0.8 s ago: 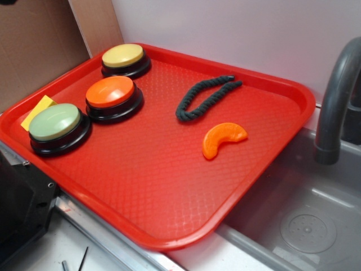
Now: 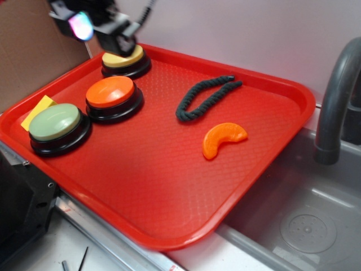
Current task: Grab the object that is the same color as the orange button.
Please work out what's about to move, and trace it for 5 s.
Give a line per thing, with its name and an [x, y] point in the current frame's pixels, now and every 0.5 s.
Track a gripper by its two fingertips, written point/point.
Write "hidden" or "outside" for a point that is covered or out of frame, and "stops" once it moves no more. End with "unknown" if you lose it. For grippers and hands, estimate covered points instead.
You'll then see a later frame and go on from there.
orange toy fruit slice: [222, 137] [222, 137] [222, 137] [222, 137] [221, 136] [219, 135] [209, 128] [203, 133] [203, 136] stops
dark green rope: [206, 98] [206, 98] [206, 98] [206, 98] hidden hidden [213, 91] stops
robot's right gripper: [82, 49]/[114, 62] [105, 57]/[140, 69] [142, 93]/[180, 104] [174, 130]/[209, 149] [195, 135]/[228, 153] [199, 136]/[231, 155] [203, 139]/[222, 152] [156, 68]/[166, 75] [147, 66]/[159, 73] [171, 121]/[202, 137] [175, 137]/[210, 155]

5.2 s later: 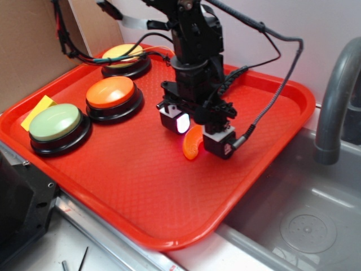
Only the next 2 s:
orange toy fruit slice: [200, 137] [204, 137] [197, 139] [186, 98] [175, 56]
robot's right gripper: [182, 140]/[216, 158] [193, 145]/[214, 157] [186, 142]/[205, 155] [186, 95]/[202, 109] [176, 52]/[193, 67]

